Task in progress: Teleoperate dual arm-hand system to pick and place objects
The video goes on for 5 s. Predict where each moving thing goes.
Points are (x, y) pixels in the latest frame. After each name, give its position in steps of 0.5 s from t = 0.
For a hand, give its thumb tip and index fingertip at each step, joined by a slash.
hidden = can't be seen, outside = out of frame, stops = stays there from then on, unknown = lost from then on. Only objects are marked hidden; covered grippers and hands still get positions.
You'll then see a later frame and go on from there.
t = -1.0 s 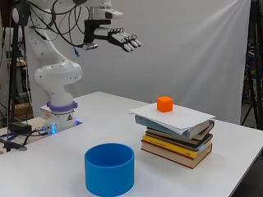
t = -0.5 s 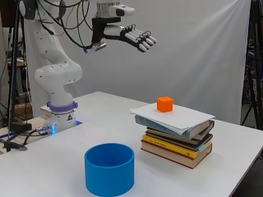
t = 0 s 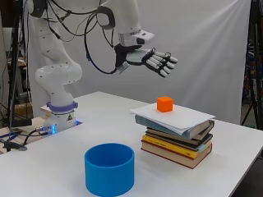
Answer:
orange cube: (165, 104) (165, 104) (165, 104) (163, 101) (159, 87) (149, 62) (113, 80) (93, 88) (120, 136) (111, 160) (112, 166)
five-fingered robot hand: (167, 58)/(177, 61) (166, 87)/(172, 93) (169, 89)/(179, 93) (168, 92)/(179, 92) (159, 83)/(170, 81) (144, 57)/(158, 57) (106, 76)/(120, 75) (88, 83)/(103, 85) (117, 132)/(127, 133) (132, 119)/(136, 137) (142, 91)/(149, 102)

